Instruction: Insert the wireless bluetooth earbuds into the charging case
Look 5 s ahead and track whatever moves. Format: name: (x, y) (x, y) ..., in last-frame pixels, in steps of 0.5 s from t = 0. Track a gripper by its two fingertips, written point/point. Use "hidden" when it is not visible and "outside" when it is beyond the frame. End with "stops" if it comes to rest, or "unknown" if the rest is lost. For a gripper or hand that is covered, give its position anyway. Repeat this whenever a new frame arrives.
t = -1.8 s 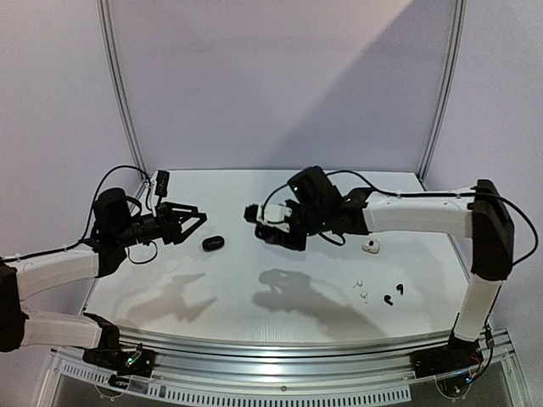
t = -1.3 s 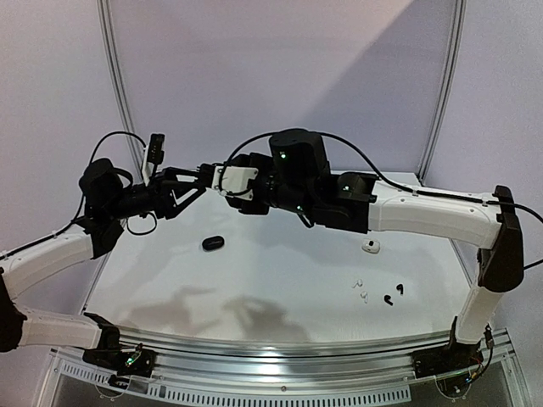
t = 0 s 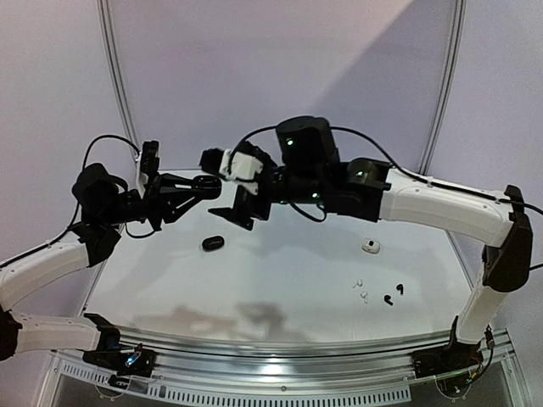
glossy black charging case: (206, 187) (205, 196) (207, 198) (208, 198) (210, 197) (210, 197) (208, 203) (207, 203) (208, 204) (207, 210) (209, 214)
robot's left gripper: (204, 186)/(204, 193) (204, 194)/(202, 203) (206, 197)/(204, 205) (208, 195)/(204, 209) (212, 208)/(210, 221) (212, 207)/(209, 219) (212, 208)/(210, 217) (212, 207)/(209, 218) (212, 208)/(210, 216) (210, 209)/(210, 220) (211, 218)/(211, 229)
robot's right gripper: (211, 210)/(223, 163) (221, 197)/(228, 174) (213, 203)/(216, 192) (213, 204)/(215, 196) (215, 200)/(217, 193) (213, 205)/(215, 197) (213, 208)/(215, 200) (213, 207)/(216, 199) (213, 209)/(216, 196) (212, 215)/(220, 193) (212, 213)/(220, 192)

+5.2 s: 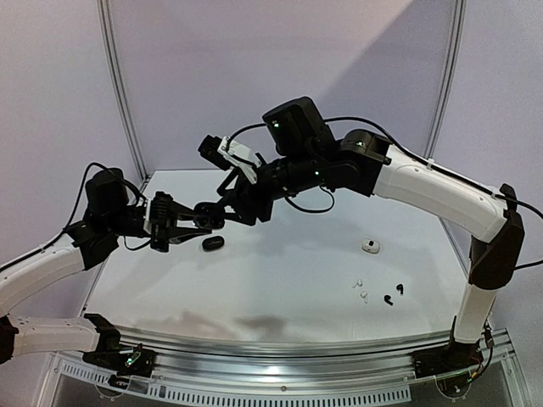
black earbud: (400, 289) (400, 289) (400, 289) (400, 289) (400, 289) (400, 289) (400, 289) (400, 289) (399, 289) (394, 279) (385, 261)
robot's right gripper: (212, 213)/(220, 192) (209, 213)/(217, 191) (206, 185)/(218, 166) (351, 166)/(371, 171) (403, 269)/(422, 269) (395, 276)/(411, 275) (396, 284)/(406, 283) (395, 287)/(404, 286) (393, 289)/(400, 289) (394, 289)/(400, 288) (390, 278)/(395, 277)

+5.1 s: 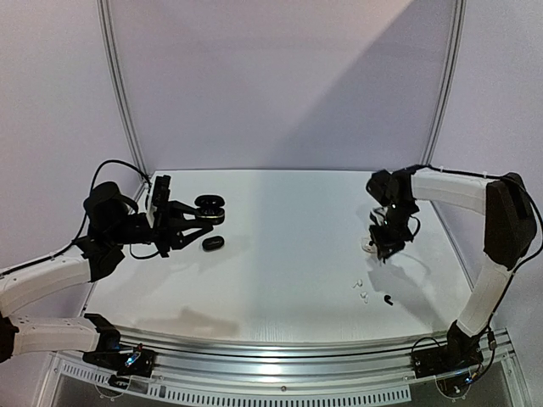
glossy black charging case: (210, 210) (207, 187) (205, 178) stops
black earbud: (383, 258) (269, 152) (216, 159) (208, 168) stops
robot's left gripper: (212, 217)/(212, 226) (211, 193)/(213, 201) (208, 185)/(211, 192) stops
robot's right gripper: (379, 258)/(384, 257) (266, 142)/(271, 139) (209, 155)/(213, 150) (205, 164)/(208, 158) (206, 169)/(210, 163) stops

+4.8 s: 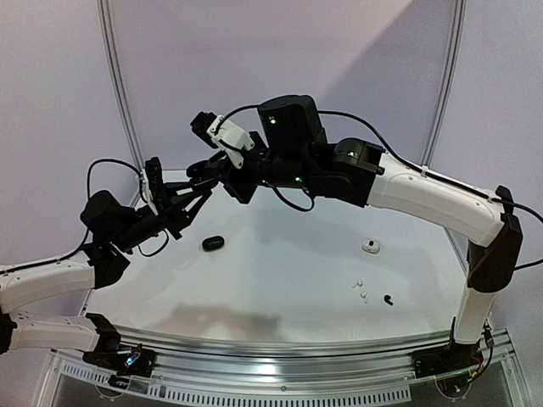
glossy black charging case: (203, 176) (202, 176) (202, 176) (202, 176) (202, 178) (193, 173) (179, 173) stops
black earbud: (207, 171) (207, 172) (217, 190) (237, 224) (244, 286) (237, 276) (237, 275) (237, 275) hidden (237, 275) (237, 275)
robot's left gripper: (206, 184)/(210, 190) (206, 184)/(210, 190) (206, 184)/(210, 190) (206, 184)/(210, 191) (206, 186)/(210, 191) (199, 184)/(202, 188) (180, 181)/(185, 183) (181, 182)/(185, 185) stops
robot's right gripper: (206, 170)/(211, 163) (207, 172)/(212, 164) (206, 172)/(211, 164) (204, 171)/(208, 164) (197, 160)/(203, 153) (218, 118)/(229, 112) (231, 228)/(244, 221) (224, 271)/(237, 261) (230, 276)/(236, 270) (240, 281)/(246, 277) (242, 282)/(249, 278)

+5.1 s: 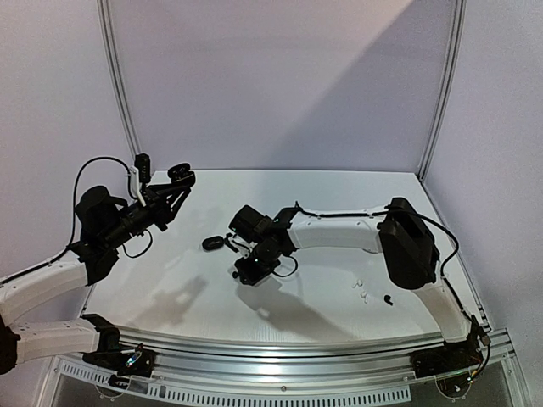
robot's right gripper: (243, 281)/(250, 277) (227, 264)/(238, 255) (230, 274)/(236, 268) (234, 276)/(237, 271) (244, 283)/(248, 278) (247, 282)/(249, 279) (249, 281)/(249, 280) (289, 289)/(289, 288) (321, 299)/(321, 299) (291, 278)/(292, 278) (294, 271)/(294, 271)

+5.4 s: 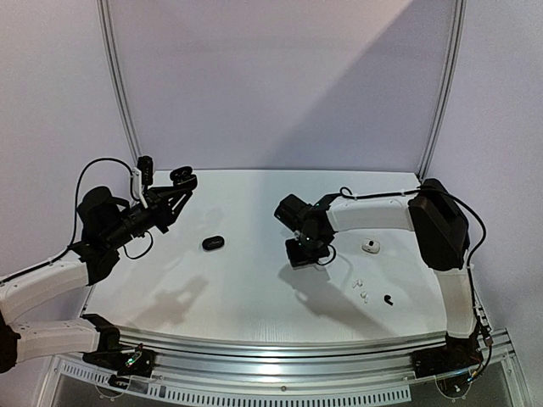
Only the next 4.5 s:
glossy black charging case: (183, 179) (183, 179) (183, 179) (183, 179) (183, 180) (183, 181) (183, 181) (187, 176) (182, 165) (182, 165)
black earbud: hidden (295, 259) (295, 259) (295, 259) (296, 259) (296, 259) (294, 255) (245, 135) (194, 140) (181, 154)
robot's left gripper: (186, 188)/(190, 191) (185, 188)/(190, 191) (185, 188)/(190, 191) (185, 188)/(190, 191) (185, 188)/(190, 191) (186, 189)/(190, 192) (186, 189)/(190, 192) (188, 184)/(193, 187) (187, 172)/(192, 178) (188, 170)/(193, 176)
robot's right gripper: (302, 261)/(302, 261) (303, 255)/(305, 254) (289, 245)/(303, 242) (288, 256)/(298, 253) (290, 258)/(298, 255) (291, 259)/(297, 257) (291, 255)/(295, 253) (243, 129)/(248, 126) (188, 136)/(191, 130) (177, 148)/(179, 141)

